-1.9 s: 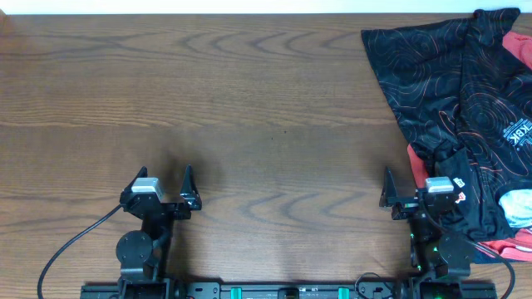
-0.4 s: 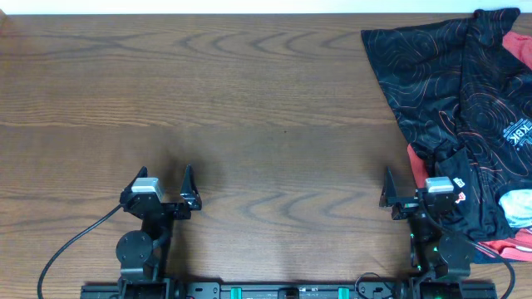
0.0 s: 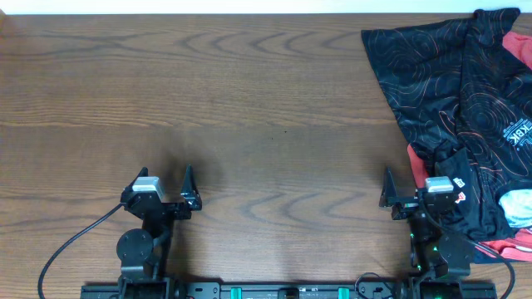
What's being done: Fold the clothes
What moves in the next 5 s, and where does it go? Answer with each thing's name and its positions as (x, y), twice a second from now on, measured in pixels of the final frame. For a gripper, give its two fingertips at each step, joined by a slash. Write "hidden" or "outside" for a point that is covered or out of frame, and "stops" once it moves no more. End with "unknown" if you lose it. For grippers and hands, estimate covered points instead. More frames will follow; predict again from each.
dark patterned jersey: (468, 109) (468, 109) (468, 109) (468, 109) (468, 109) (467, 110) (465, 100) (434, 111) (408, 120) (402, 121) (401, 121)
robot's left gripper: (149, 169)/(191, 168) (153, 178)/(193, 176) (155, 183)/(196, 177) (159, 185)/(199, 178) (159, 185)/(199, 178) (159, 185)/(199, 178) (159, 185)/(199, 178) (159, 185)/(199, 178) (159, 182)/(199, 175) (179, 171)/(215, 162) (229, 183)/(262, 174)
robot's right gripper: (387, 168)/(434, 164) (388, 171)/(432, 171) (397, 165)/(441, 173) (437, 186)/(479, 209) (450, 198)/(486, 225) (448, 212)/(448, 212) (427, 155)/(427, 155) (306, 156)/(306, 156) (247, 170)/(250, 168) (305, 134)/(341, 128) (369, 143)/(408, 154)

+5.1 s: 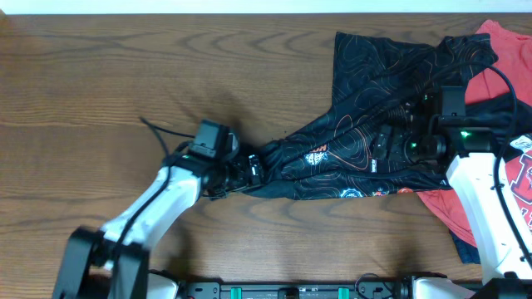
dark patterned jersey: (401, 121) (396, 119) (311, 116) (267, 114) (263, 114) (263, 114) (260, 116) (242, 118) stops
robot's left gripper: (234, 187)/(266, 177) (247, 173)/(248, 173) (93, 94)/(115, 70) (195, 161)/(222, 139) (259, 188)/(287, 175) (272, 193)/(296, 181) (262, 191)/(262, 190) (181, 198)/(204, 172) (206, 198)/(236, 180) (230, 183)/(249, 174) (240, 181)/(242, 181)
robot's right gripper: (373, 145)/(411, 156) (375, 146)/(413, 158) (376, 148)/(415, 160) (377, 148)/(416, 160) (377, 151)/(416, 163) (377, 152)/(416, 164) (378, 153)/(417, 165) stops

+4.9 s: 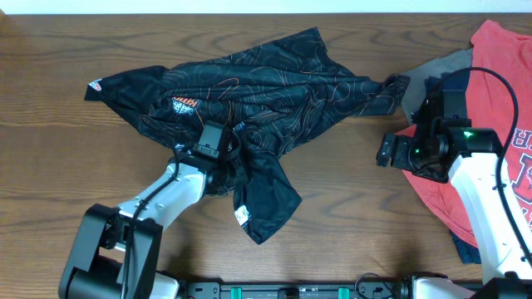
dark patterned jersey: (243, 117) (240, 123) (238, 132) (238, 132) (241, 131) (244, 129) (249, 124) (269, 110) (273, 109) (265, 80) (256, 27)
robot's left gripper: (237, 182)/(247, 177) (214, 216)/(215, 216) (179, 223)/(180, 222) (172, 215)/(173, 214) (173, 213)/(173, 212) (172, 211)/(173, 210) (185, 174)/(185, 174) (145, 103)/(146, 102) (98, 75)/(99, 74) (122, 49)/(123, 49) outside
robot's right gripper: (379, 155)/(419, 167) (378, 155)/(418, 167) (367, 148)/(402, 161) (348, 134)/(370, 146) (349, 131)/(354, 134) (372, 148)/(372, 148) (392, 153)/(392, 153) (452, 82)/(452, 82) (494, 49)/(494, 49) (433, 35)/(433, 35) outside

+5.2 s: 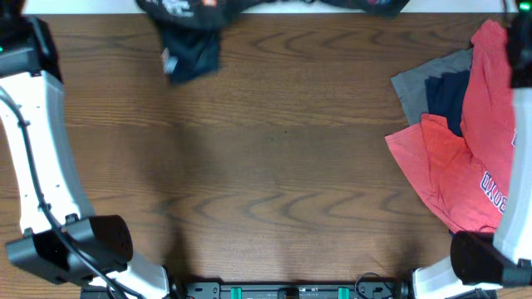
dark patterned jersey: (254, 10) (264, 33) (274, 99) (271, 130) (266, 116) (267, 110) stops
robot's left gripper: outside (146, 57)/(147, 57) (173, 170)/(174, 170) (170, 214)/(171, 214) (157, 168)/(158, 167) (167, 135)/(168, 135) (175, 122)/(179, 120) (175, 138)/(186, 131) (177, 146)/(194, 137) (192, 140)/(193, 140) (163, 117)/(178, 111)
robot's right gripper: outside (450, 58)/(450, 58) (423, 152)/(423, 152) (411, 203)/(411, 203) (410, 149)/(410, 149) (399, 123)/(399, 123) (400, 104)/(402, 105) (401, 99)/(403, 99) (395, 122)/(403, 125) (395, 127)/(402, 129) (395, 127)/(402, 129)

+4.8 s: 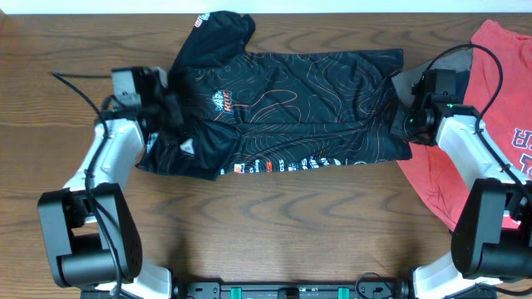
dark patterned jersey: (268, 109) (268, 109) (268, 109) (268, 109) (268, 109) (268, 109) (260, 116) (248, 125) (242, 128) (242, 127) (246, 129)
robot's left gripper: (175, 108)/(176, 107) (172, 143)/(193, 135) (185, 148)/(190, 146) (181, 130)/(181, 130) (150, 133)/(173, 125) (125, 155)/(156, 140) (150, 161)/(151, 161) (119, 202)/(125, 196) (109, 194)/(127, 173) (122, 176)/(143, 156) (118, 185)/(139, 166)
robot's right gripper: (395, 127)/(402, 129) (395, 127)/(402, 130) (395, 129)/(402, 131) (395, 129)/(402, 132) (395, 130)/(402, 132) (394, 134)/(403, 137) (394, 136)/(403, 139) (391, 145)/(402, 148) (380, 141)/(396, 147) (367, 148)/(383, 153) (382, 162)/(382, 162)

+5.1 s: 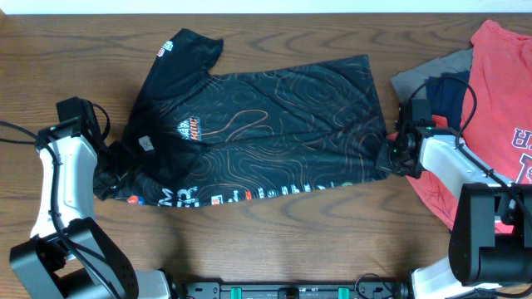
dark patterned jersey: (248, 130) (263, 139) (263, 139) (263, 139) (263, 142) (263, 147) stops
robot's left gripper: (115, 190)/(137, 172) (112, 200)/(137, 179) (131, 200)/(156, 178) (145, 201)/(149, 197) (134, 224)/(136, 222) (123, 235)/(137, 218) (108, 176)/(139, 148) (139, 99)/(176, 89) (152, 65)/(185, 62) (169, 70)/(199, 68) (190, 76)/(193, 76)
robot's right gripper: (388, 167)/(388, 167) (409, 178)/(409, 178) (409, 179)/(409, 179) (409, 179)/(409, 179) (409, 181)/(409, 181) (402, 192)/(405, 193) (390, 150)/(425, 164) stops

